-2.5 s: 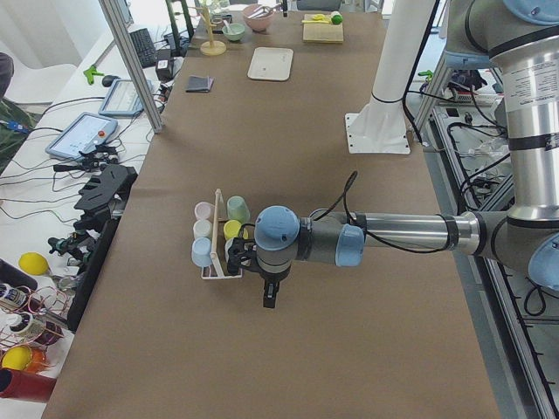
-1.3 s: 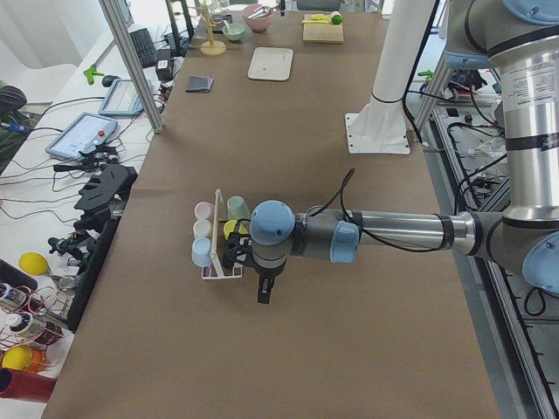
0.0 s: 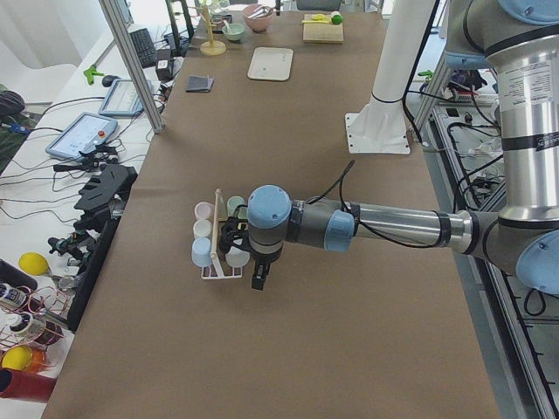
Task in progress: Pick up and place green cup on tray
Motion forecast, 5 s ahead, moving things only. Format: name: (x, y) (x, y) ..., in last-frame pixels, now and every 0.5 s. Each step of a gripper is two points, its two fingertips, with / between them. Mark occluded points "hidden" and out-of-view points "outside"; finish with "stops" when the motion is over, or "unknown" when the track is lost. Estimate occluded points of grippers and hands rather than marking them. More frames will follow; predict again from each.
cream tray: (271, 64) (271, 64) (271, 64) (271, 64) (271, 64) (271, 64) (271, 64) (268, 68) (264, 73) (260, 78) (265, 95)
robot's left gripper: (260, 283)/(268, 253) (253, 270)/(264, 242) (246, 247)/(260, 222) (251, 217)/(268, 197) (255, 202)/(274, 187) (252, 191)/(274, 183) (236, 179)/(262, 183) (222, 171)/(247, 184) (226, 173)/(247, 187) (231, 185)/(250, 197) (231, 194)/(250, 206)
robot's right gripper: (278, 16)/(279, 8) (278, 17)/(279, 9) (276, 24)/(276, 16) (271, 35)/(272, 27) (272, 43)/(273, 35) (272, 47)/(274, 41) (271, 50)/(273, 45) (272, 51)/(272, 49) (271, 50)/(271, 50) (262, 57)/(262, 57) (262, 78)/(262, 78)

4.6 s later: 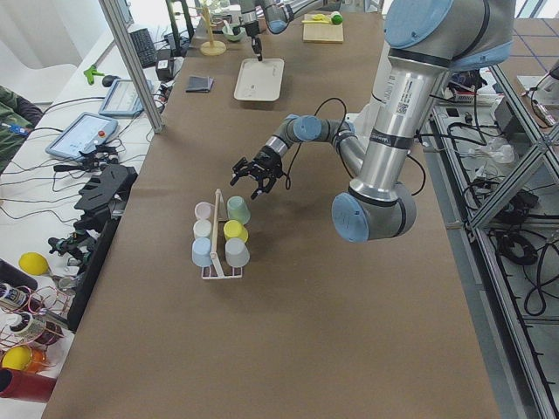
green cup: (238, 209) (238, 209) (238, 209) (238, 209) (238, 209) (236, 209) (235, 208) (233, 205) (235, 195) (238, 185) (236, 159)
cream tray: (259, 79) (266, 100) (273, 120) (276, 131) (275, 133) stops
robot's left gripper: (231, 186)/(250, 199) (231, 196)/(249, 208) (229, 204)/(248, 216) (229, 208)/(247, 220) (228, 210)/(246, 221) (229, 211)/(244, 222) (229, 212)/(242, 220) (228, 208)/(241, 216) (229, 202)/(242, 211) (232, 189)/(245, 199) (231, 153)/(243, 164)
robot's right gripper: (261, 61)/(261, 61) (264, 83)/(264, 83) (270, 103)/(270, 102) (272, 109)/(272, 109) (272, 110)/(272, 110) (272, 111)/(272, 110) (266, 107)/(267, 103) (255, 81)/(257, 75) (263, 51)/(264, 44) (275, 32)/(276, 25) (278, 22)/(278, 14)

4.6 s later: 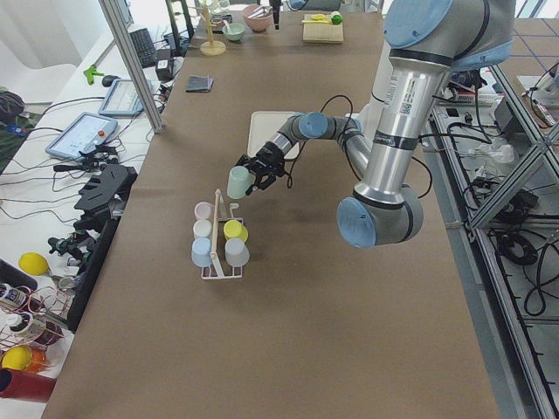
green cup: (238, 182) (235, 153) (232, 123) (235, 109) (241, 101) (256, 103) (266, 105) (273, 107) (273, 114) (273, 120) (273, 126)
robot's left gripper: (232, 184)/(245, 193) (231, 144)/(243, 155) (227, 115)/(237, 130) (228, 99)/(236, 114) (237, 91)/(246, 103) (251, 94)/(262, 100) (261, 97)/(273, 98) (264, 99)/(276, 97) (264, 105)/(276, 102) (262, 112)/(273, 108) (262, 118)/(273, 114)
robot's right gripper: (277, 29)/(277, 22) (278, 19)/(278, 12) (279, 14)/(280, 6) stops

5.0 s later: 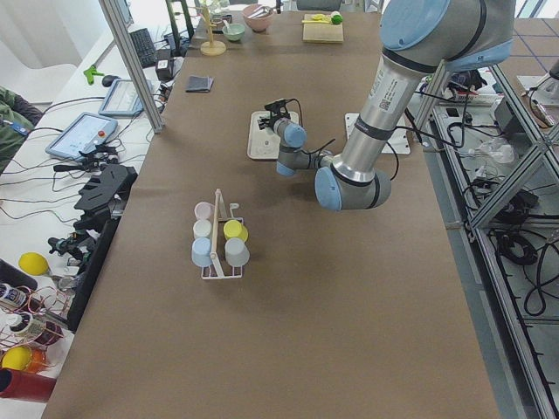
robot's left gripper: (262, 118)/(273, 114) (263, 115)/(275, 112) (264, 117)/(276, 114) (264, 119)/(276, 114) (261, 123)/(279, 117) (262, 119)/(280, 113) (253, 111)/(271, 105) (236, 119)/(253, 115) (218, 131)/(234, 131) (208, 144)/(225, 143) (203, 158)/(220, 152)

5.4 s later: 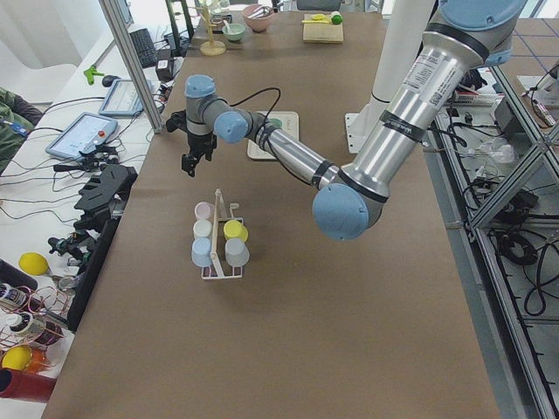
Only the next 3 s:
robot's left gripper: (193, 176)/(208, 162) (191, 216)/(202, 193) (217, 276)/(225, 248) (248, 302)/(255, 272) (251, 308)/(257, 276) stops

